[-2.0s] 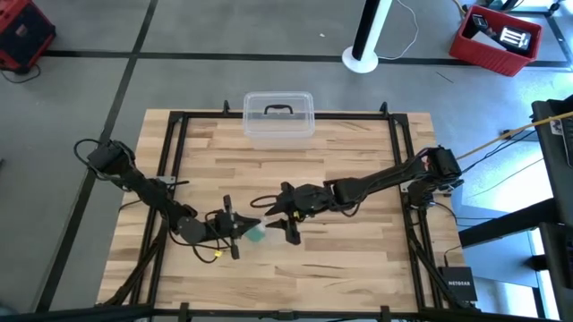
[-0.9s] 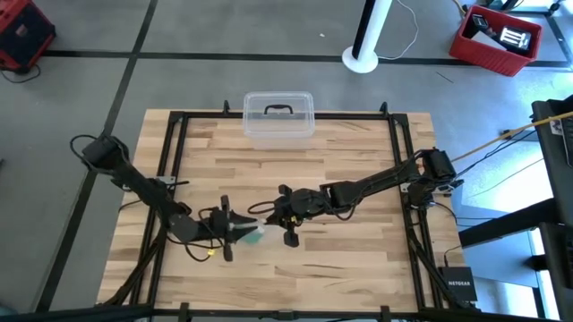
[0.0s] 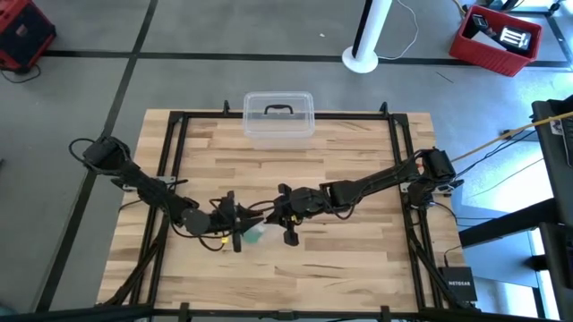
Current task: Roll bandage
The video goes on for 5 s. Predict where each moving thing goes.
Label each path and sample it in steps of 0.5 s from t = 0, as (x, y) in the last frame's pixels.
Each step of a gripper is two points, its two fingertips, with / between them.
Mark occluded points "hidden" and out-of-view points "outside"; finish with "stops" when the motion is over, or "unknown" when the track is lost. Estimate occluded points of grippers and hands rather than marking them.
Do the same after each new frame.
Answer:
zip bag with green bandage: (255, 231) (253, 227) (255, 225) (256, 224) (257, 224) (259, 224) stops
robot's left gripper: (263, 214)/(264, 219) (263, 215)/(263, 215) (263, 215)/(263, 215) (264, 214)/(264, 214) (263, 214)/(263, 214) (263, 214)/(263, 214) (264, 213)/(264, 214) (267, 214)/(268, 221) (273, 215)/(274, 222) (276, 217)/(276, 217) (271, 209)/(271, 209)
robot's right gripper: (265, 223)/(264, 222) (275, 216)/(275, 212) (267, 217)/(267, 210) (264, 216)/(264, 212) (264, 215)/(264, 213) (269, 218)/(269, 216) (275, 222)/(275, 220) stops

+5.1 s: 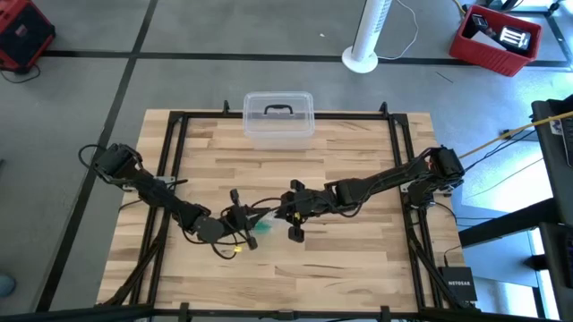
zip bag with green bandage: (263, 222) (262, 217) (260, 216) (256, 214) (251, 212) stops
robot's left gripper: (270, 208)/(271, 208) (263, 202)/(263, 202) (264, 202)/(264, 203) (259, 166)/(263, 176) (233, 123)/(239, 130) (237, 117)/(242, 121) (239, 116)/(244, 121) (243, 118)/(247, 122) (237, 112)/(242, 117) (242, 119)/(246, 124) (243, 119)/(247, 124)
robot's right gripper: (276, 219)/(276, 217) (288, 221)/(288, 218) (292, 221)/(292, 216) (299, 173)/(301, 155) (314, 126)/(321, 113) (310, 115)/(318, 108) (305, 118)/(313, 112) (303, 119)/(311, 113) (309, 121)/(318, 115) (306, 123)/(315, 117) (305, 123)/(313, 117)

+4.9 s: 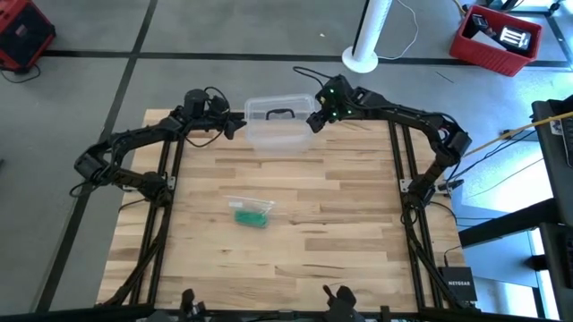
clear plastic box: (280, 124) (274, 127) (272, 128) (272, 128) (274, 126) (276, 123) (279, 121) (283, 121) (295, 120) stops
clear lid with black handle: (280, 118) (274, 121) (272, 122) (272, 121) (274, 119) (276, 117) (277, 116) (277, 118) (298, 152) (334, 202) (343, 216)
robot's left gripper: (243, 120)/(247, 125) (245, 120)/(249, 125) (239, 117)/(243, 123) (239, 123)/(243, 128) (240, 121)/(244, 126) (242, 121)/(246, 126) (246, 120)/(250, 126) (243, 115)/(246, 121) (240, 130)/(242, 139) (246, 162)/(246, 172) (250, 173)/(249, 182)
robot's right gripper: (305, 123)/(314, 117) (299, 127)/(307, 120) (302, 126)/(310, 119) (299, 130)/(307, 123) (299, 127)/(307, 120) (298, 125)/(306, 119) (289, 121)/(293, 115) (292, 116)/(292, 116) (314, 147)/(314, 147) (342, 197)/(342, 196) (351, 207)/(352, 206)

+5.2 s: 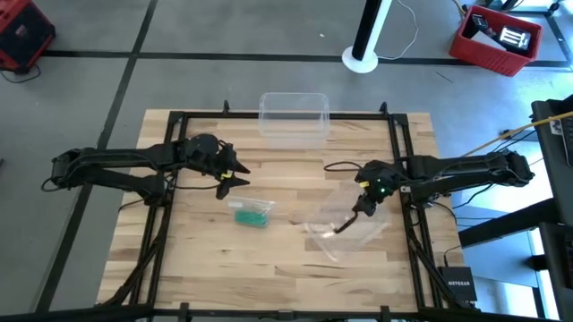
zip bag with green bandage: (251, 212) (251, 212) (251, 212) (251, 211) (251, 210) (272, 172) (297, 128) (311, 108) (311, 120) (311, 125) (311, 126)
clear lid with black handle: (346, 221) (349, 219) (337, 228) stops
robot's left gripper: (250, 173)/(249, 183) (249, 174)/(249, 183) (230, 183)/(230, 192) (224, 185)/(224, 194) (227, 185)/(226, 194) (227, 173)/(227, 183) (216, 144)/(221, 154) (216, 144)/(221, 154) (218, 145)/(223, 154) (219, 147)/(224, 156) (243, 186)/(242, 196)
robot's right gripper: (352, 210)/(357, 204) (351, 190)/(359, 175) (320, 193)/(322, 175) (277, 207)/(278, 190) (261, 206)/(262, 201) (271, 180)/(271, 180) (311, 112)/(312, 112) (320, 115)/(320, 115) (312, 122)/(316, 122) (303, 130)/(314, 122) (344, 188)/(350, 178)

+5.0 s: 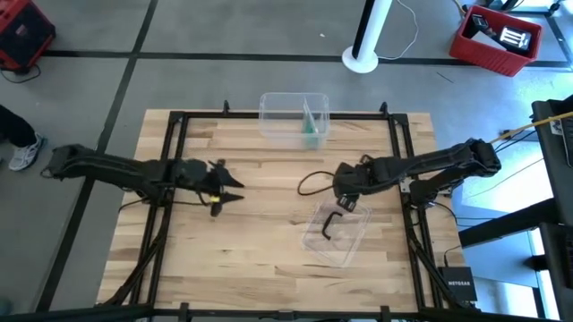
clear lid with black handle: (337, 228) (336, 228) (334, 229) (315, 228) (304, 228) (304, 228) (299, 228) (296, 232) (296, 238) (285, 215) (271, 184)
robot's left gripper: (243, 186)/(242, 196) (274, 223)/(272, 233) (299, 239)/(299, 249) (285, 213)/(286, 223) (264, 214)/(268, 225) (258, 236)/(263, 242) (263, 231)/(269, 236) (264, 231)/(269, 237) (264, 234)/(269, 242) (246, 228)/(247, 240) (239, 202)/(242, 214)
robot's right gripper: (344, 188)/(350, 178) (353, 199)/(360, 191) (349, 209)/(355, 202) (347, 224)/(353, 218) (336, 224)/(343, 217) (332, 227)/(340, 217) (327, 227)/(336, 218) (316, 232)/(321, 223) (313, 231)/(313, 227) (299, 226)/(299, 225) (290, 180)/(290, 179)

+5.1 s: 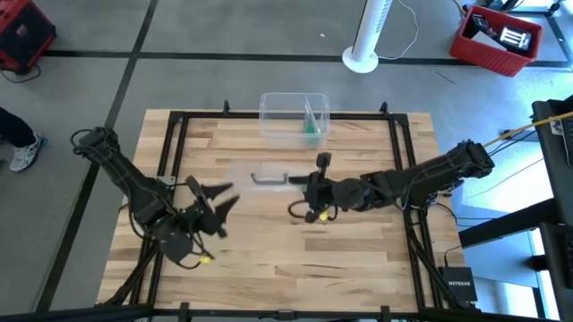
clear lid with black handle: (269, 178) (271, 142) (268, 129) (265, 132) (269, 132) (282, 115) (292, 106) (295, 111) (293, 114) stops
robot's left gripper: (236, 194)/(240, 205) (230, 165)/(233, 172) (250, 154)/(251, 162) (265, 140)/(264, 148) (267, 146)/(267, 147) (278, 117)/(278, 118) (289, 109)/(289, 110) (293, 112)/(293, 114) (295, 110)/(295, 112) (297, 115)/(297, 118) (296, 115)/(297, 121)
robot's right gripper: (289, 173)/(290, 172) (299, 146)/(300, 145) (285, 140)/(285, 139) (283, 139)/(283, 138) (285, 139)/(289, 130) (338, 111)/(349, 100) (342, 118)/(352, 111) (334, 125)/(343, 118) (327, 127)/(336, 120) stops

